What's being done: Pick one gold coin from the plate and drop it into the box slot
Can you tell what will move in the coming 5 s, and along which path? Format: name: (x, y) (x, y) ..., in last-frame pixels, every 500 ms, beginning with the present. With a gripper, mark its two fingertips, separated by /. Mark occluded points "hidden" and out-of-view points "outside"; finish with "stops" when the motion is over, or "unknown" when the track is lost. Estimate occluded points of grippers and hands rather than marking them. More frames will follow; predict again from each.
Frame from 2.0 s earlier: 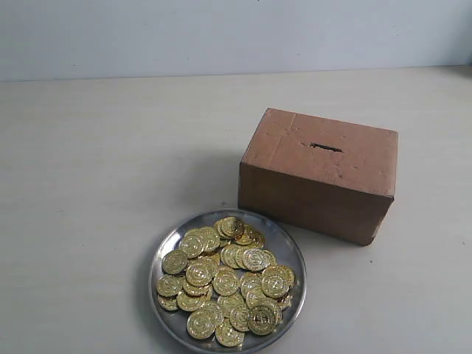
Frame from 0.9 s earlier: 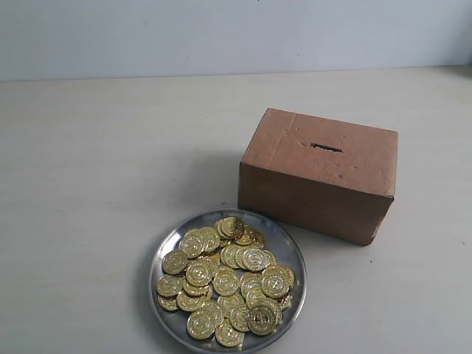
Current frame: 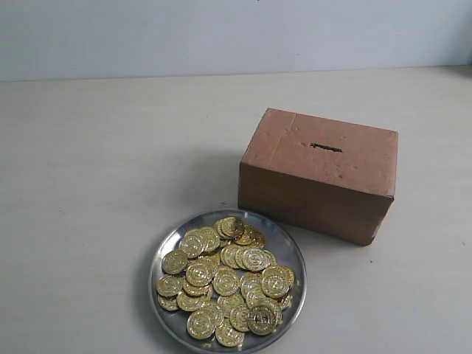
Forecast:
robot's right gripper: outside (355, 115)/(355, 115) (276, 164)/(276, 164) (238, 210)/(238, 210) (221, 270)/(228, 254) (181, 278)/(193, 238) (176, 269)/(194, 237) (180, 288)/(198, 255) (198, 335)/(205, 295) (204, 341)/(206, 298) (203, 340)/(207, 297)

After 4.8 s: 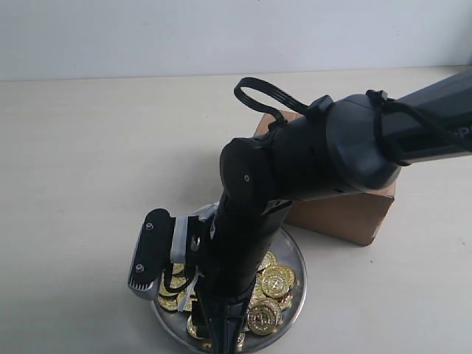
robot's right gripper: (204, 340)/(206, 297) (202, 340)/(208, 297) (208, 343)/(211, 300) (205, 337)/(209, 294) (209, 342)/(212, 299) (200, 337)/(205, 294) (198, 350)/(201, 306) (205, 342)/(208, 301) (209, 336)/(212, 300) stops

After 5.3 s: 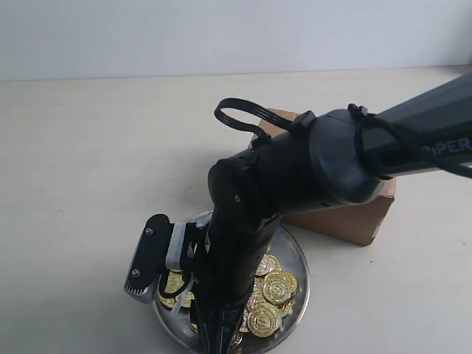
gold coin: (202, 320) hidden hidden hidden hidden hidden hidden hidden hidden hidden (190, 228)
robot's left gripper: outside outside outside outside outside (83, 192)/(86, 189) (141, 225)/(150, 207) (176, 224)/(186, 209) (188, 221)/(200, 209) (197, 218)/(200, 215) (198, 219)/(199, 218)
robot's right gripper: (206, 335)/(211, 301) (206, 325)/(210, 289) (204, 304)/(207, 264) (209, 309)/(212, 268) (203, 301)/(206, 260) (205, 272)/(209, 230) (198, 259)/(204, 217) (191, 250)/(198, 209) (186, 244)/(195, 204) (185, 243)/(194, 203) (187, 236)/(193, 206)

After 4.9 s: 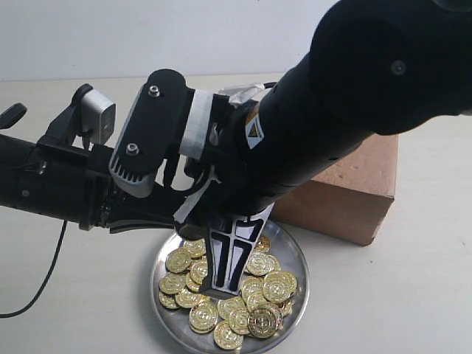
gold coin: (190, 232) (191, 214) (192, 197) (204, 174) (231, 143) (257, 111) (325, 119) (336, 130) (333, 142) (332, 145) hidden
robot's left gripper: (198, 219)/(199, 218) (198, 218)/(199, 217) (200, 189)/(201, 189) (192, 193)/(191, 196) (172, 182)/(171, 185) (260, 109)/(260, 113) (338, 112)/(338, 115) (332, 135)/(331, 137) (337, 143)/(336, 145) stops
robot's right gripper: (187, 237)/(193, 207) (187, 236)/(194, 206) (226, 236)/(242, 181) (313, 221)/(313, 220) (321, 226)/(322, 226) (421, 251)/(422, 251) outside stops

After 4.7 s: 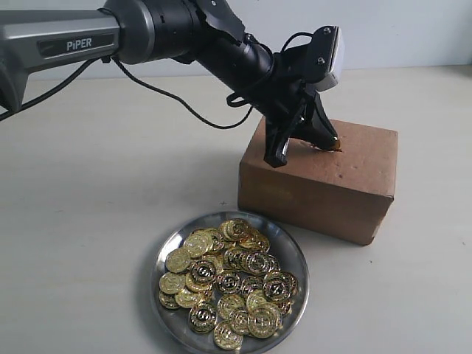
robot's left gripper: (334, 142)/(334, 144) (334, 137)/(334, 140) (337, 120)/(336, 147) (347, 96)/(347, 97) (279, 166)/(279, 166) (208, 186)/(208, 187) (110, 55)/(110, 56) (99, 44)/(99, 45) (3, 40)/(3, 40) outside outside

